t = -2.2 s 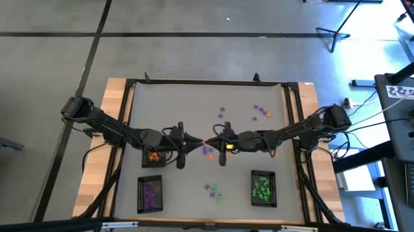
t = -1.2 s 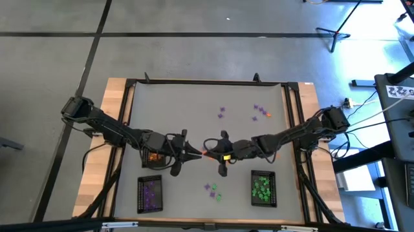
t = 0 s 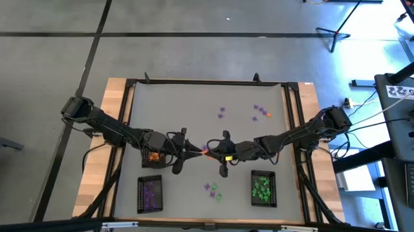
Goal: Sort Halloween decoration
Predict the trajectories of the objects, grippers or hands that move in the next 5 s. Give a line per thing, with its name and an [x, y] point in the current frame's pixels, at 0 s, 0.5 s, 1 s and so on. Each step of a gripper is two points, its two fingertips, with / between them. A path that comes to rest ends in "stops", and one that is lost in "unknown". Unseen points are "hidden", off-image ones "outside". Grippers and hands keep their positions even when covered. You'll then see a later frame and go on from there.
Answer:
orange pumpkin decoration: [204, 152] [204, 152] [201, 152] [192, 149] [169, 145] [162, 146] [162, 147] [162, 147] [162, 147] [160, 152] [160, 153]
robot's left gripper: [202, 152]/[202, 155] [202, 153]/[202, 155] [202, 154]/[202, 154] [199, 153]/[199, 153] [166, 146]/[166, 146] [159, 148]/[159, 148] stops
robot's right gripper: [205, 153]/[205, 153] [204, 153]/[204, 153] [203, 154]/[203, 154] [204, 157]/[205, 151] [207, 156]/[209, 147] [207, 156]/[209, 147] [207, 156]/[209, 147] [207, 156]/[209, 147] [207, 156]/[209, 147] [207, 156]/[209, 147] [212, 156]/[215, 147]

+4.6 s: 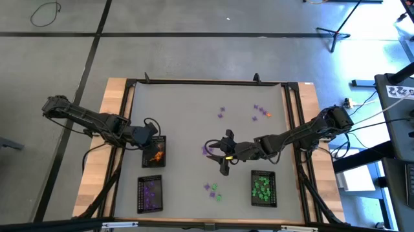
orange pumpkin decoration: hidden hidden hidden hidden hidden hidden hidden [226, 156] [211, 158] [202, 164] [201, 166]
robot's left gripper: [160, 150]/[160, 151] [162, 150]/[162, 151] [173, 151]/[173, 152] [181, 154]/[181, 156] [184, 152]/[184, 153] [184, 151]/[185, 153] [185, 151]/[185, 153] [195, 148]/[195, 150] [204, 156]/[203, 158] [203, 161]/[202, 162] [199, 165]/[198, 166]
robot's right gripper: [207, 156]/[209, 147] [218, 155]/[220, 147] [249, 159]/[253, 152] [267, 156]/[270, 151] [274, 159]/[280, 154] [275, 157]/[278, 154] [269, 150]/[269, 150] [230, 156]/[230, 156] [210, 160]/[210, 160] [202, 164]/[202, 164] [203, 168]/[203, 168]

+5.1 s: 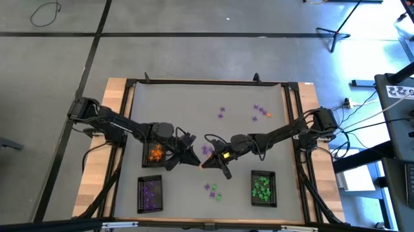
orange pumpkin decoration: [201, 166] [201, 160] hidden hidden [206, 159] stops
orange pumpkin decoration: hidden hidden hidden hidden hidden hidden hidden [214, 154] [212, 154] [205, 152] [202, 152]
robot's left gripper: [200, 164]/[199, 166] [202, 162]/[201, 164] [201, 158]/[200, 159] [200, 158]/[200, 158] [198, 159]/[198, 159] [199, 157]/[199, 157] [199, 155]/[199, 157] [199, 156]/[199, 157] [199, 156]/[199, 157] [200, 155]/[200, 156] [199, 152]/[199, 153]
robot's right gripper: [202, 167]/[202, 167] [200, 159]/[200, 159] [200, 154]/[200, 154] [200, 154]/[200, 154] [202, 156]/[202, 156] [216, 159]/[217, 154] [214, 158]/[215, 153] [214, 156]/[214, 153] [214, 155]/[214, 155] [206, 152]/[206, 152] [202, 150]/[202, 150]

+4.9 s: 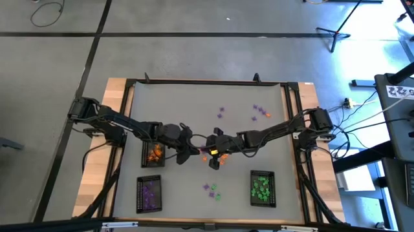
orange pumpkin decoration: [202, 151] [202, 153] [201, 155] [200, 158] [198, 161] [198, 161] [198, 161] [198, 160] [196, 159] [192, 158] [185, 156]
robot's left gripper: [199, 153]/[199, 154] [199, 150]/[200, 152] [199, 151]/[199, 152] [198, 156]/[197, 157] [198, 159]/[197, 161] [197, 161]/[196, 162] [196, 159]/[196, 161] [197, 159]/[196, 161] [197, 160]/[196, 161] [196, 161]/[196, 161] [182, 157]/[182, 157]
robot's right gripper: [201, 150]/[201, 150] [204, 153]/[204, 153] [202, 153]/[202, 153] [203, 159]/[203, 159] [200, 159]/[200, 159] [199, 159]/[199, 159] [200, 161]/[200, 161] [197, 157]/[197, 157] [197, 156]/[197, 156] [198, 156]/[198, 155] [204, 158]/[205, 152]

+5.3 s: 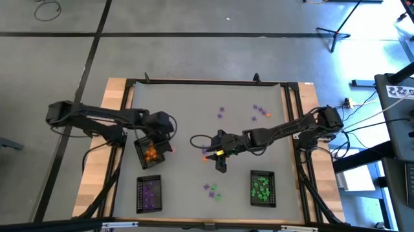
orange pumpkin decoration: [173, 151] hidden hidden [152, 155] [152, 155] [156, 153] hidden hidden [157, 153] stops
robot's left gripper: [171, 151]/[171, 151] [151, 144]/[151, 144] [151, 146]/[152, 147] [152, 142]/[153, 143] [153, 143]/[154, 144] [162, 140]/[163, 141] [171, 147]/[171, 148] [183, 144]/[183, 146] [191, 148]/[191, 150] stops
robot's right gripper: [206, 158]/[206, 152] [206, 155]/[207, 150] [206, 155]/[207, 149] [207, 155]/[208, 149] [207, 155]/[208, 149] [207, 155]/[208, 149] [210, 151]/[211, 145] [240, 130]/[243, 125] [263, 119]/[268, 116] [266, 113]/[271, 111] [266, 118]/[271, 116]

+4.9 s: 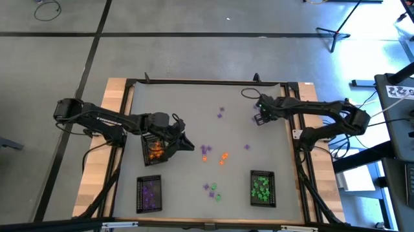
orange pumpkin decoration: hidden hidden hidden hidden [213, 136] [201, 137] stops
robot's left gripper: [194, 148]/[194, 150] [194, 149]/[193, 151] [193, 149]/[193, 151] [194, 147]/[194, 149] [197, 139]/[197, 140] [196, 141]/[197, 142] [197, 138]/[197, 139] stops
robot's right gripper: [266, 117]/[271, 115] [267, 118]/[268, 118] [264, 121]/[264, 121] [236, 132]/[237, 132] [215, 138]/[215, 138] [204, 138]/[204, 138] stops

